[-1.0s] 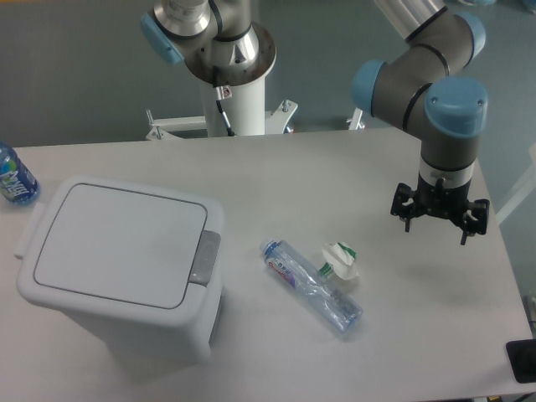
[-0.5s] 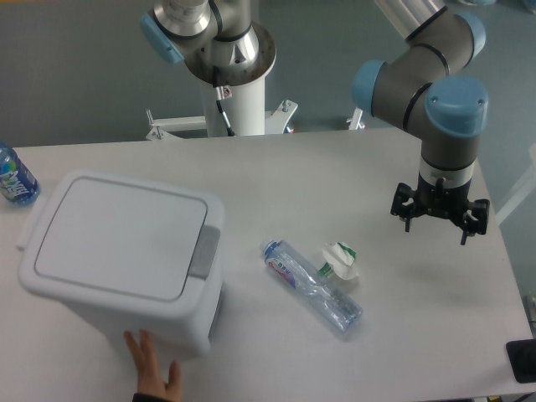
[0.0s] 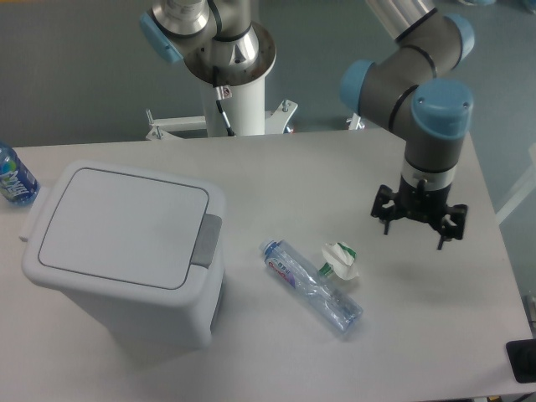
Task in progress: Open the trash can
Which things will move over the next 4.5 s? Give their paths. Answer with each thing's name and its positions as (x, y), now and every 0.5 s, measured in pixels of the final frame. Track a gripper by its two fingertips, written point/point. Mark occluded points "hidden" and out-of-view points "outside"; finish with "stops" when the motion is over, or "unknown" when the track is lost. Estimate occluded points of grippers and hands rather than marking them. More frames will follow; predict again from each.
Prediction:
white trash can: (125, 251) (125, 251) (125, 251) (125, 251) (125, 251) (125, 251) (123, 250) (120, 246) (117, 242) (116, 240)
gripper: (444, 241)/(395, 228) (416, 247)/(364, 241) (374, 252)/(317, 245) (321, 248)/(261, 235) (272, 246)/(212, 230) (278, 257)/(218, 241) (269, 260)/(210, 244) (271, 263)/(212, 246) (282, 262)/(220, 246) (414, 256)/(354, 249)

